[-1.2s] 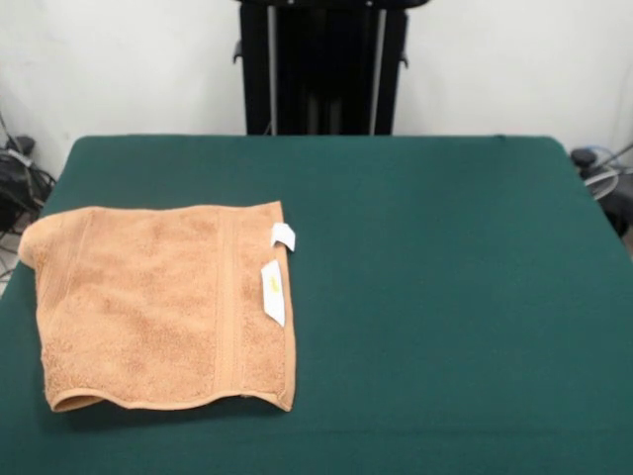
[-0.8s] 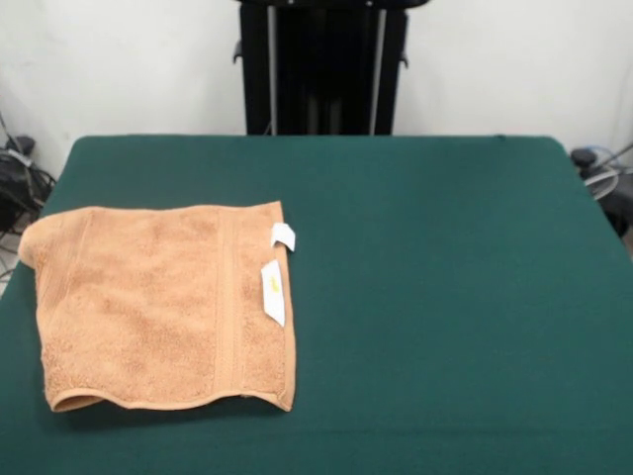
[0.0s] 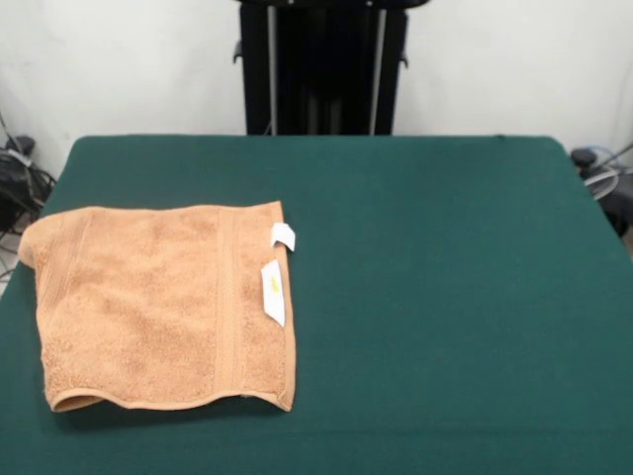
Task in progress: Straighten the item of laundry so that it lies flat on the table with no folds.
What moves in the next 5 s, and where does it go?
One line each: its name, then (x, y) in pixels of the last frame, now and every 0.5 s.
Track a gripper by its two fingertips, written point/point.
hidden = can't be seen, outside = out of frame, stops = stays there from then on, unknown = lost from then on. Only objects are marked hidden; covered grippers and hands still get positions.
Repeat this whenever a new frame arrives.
red and black robot gripper: outside outside outside outside outside outside (0, 171)/(32, 140) (28, 169)/(69, 138) (68, 178)/(106, 147) (107, 196)/(141, 163) (145, 232)/(175, 195)

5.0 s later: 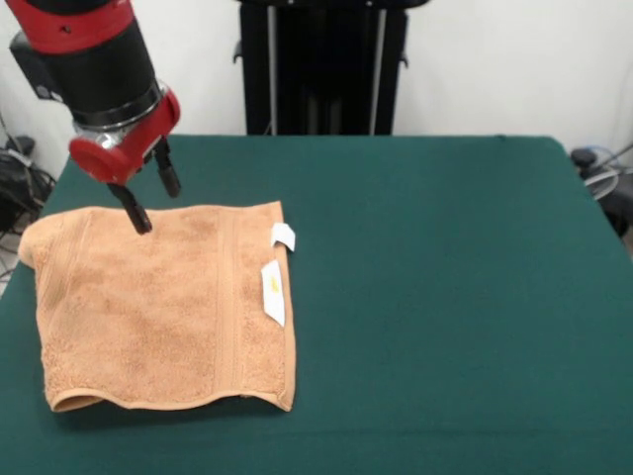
red and black robot gripper: (145, 232)/(175, 195) (159, 241)/(186, 205) (163, 250)/(191, 215) (163, 262)/(191, 229) (170, 271)/(198, 239) (185, 281)/(211, 249) (206, 288)/(229, 257) (216, 292)/(238, 261) stops

